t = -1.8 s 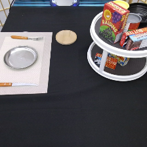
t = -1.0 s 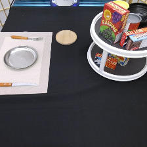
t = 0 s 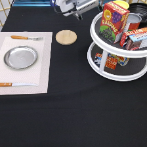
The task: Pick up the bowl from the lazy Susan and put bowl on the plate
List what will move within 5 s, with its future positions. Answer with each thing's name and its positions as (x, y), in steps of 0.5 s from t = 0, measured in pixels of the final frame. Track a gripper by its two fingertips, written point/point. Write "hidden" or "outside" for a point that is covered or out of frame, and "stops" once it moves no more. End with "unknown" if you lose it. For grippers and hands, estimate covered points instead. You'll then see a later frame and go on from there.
black bowl: (140, 13) (140, 13) (139, 13) (134, 11) (132, 11) (131, 11) (128, 11) (123, 11) (116, 14) (114, 15) (114, 15)
red raisins box: (114, 22) (114, 22) (115, 23) (122, 26) (126, 28) (126, 28) (131, 29) (137, 30) (145, 30) (146, 29) (146, 29)
green parmesan canister: (118, 16) (118, 16) (117, 16) (119, 19) (119, 20) (119, 21) (121, 22) (124, 24) (130, 26) (133, 26) (133, 26)
gripper: (82, 18)/(98, 10) (83, 27)/(99, 19) (84, 31)/(99, 24) (84, 37)/(100, 29) (84, 36)/(101, 27) (83, 31)/(99, 23) (87, 31)/(102, 25) (85, 39)/(102, 33) (86, 32)/(104, 24) (86, 23)/(103, 15) (92, 9)/(110, 1)

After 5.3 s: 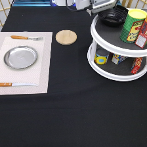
black bowl: (113, 15) (114, 15) (114, 15) (114, 11) (105, 4) (83, 1) (59, 5) (48, 16) (37, 21) (26, 26) (19, 33)
gripper: (94, 14)/(112, 8) (91, 17)/(109, 12) (96, 16)/(103, 14) (100, 13)/(100, 13) outside outside (43, 3)/(44, 3) (35, 12)/(35, 12) (32, 15)/(32, 15) (27, 18)/(27, 18) (24, 29)/(24, 29)

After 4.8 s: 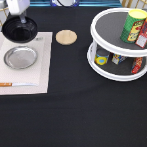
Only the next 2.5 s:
black bowl: (20, 30) (19, 39) (17, 49) (17, 53) stops
gripper: (25, 23)/(25, 23) (22, 36)/(22, 36) (21, 43)/(21, 43) (24, 45)/(23, 45) (27, 45)/(26, 47) (28, 36)/(25, 42)

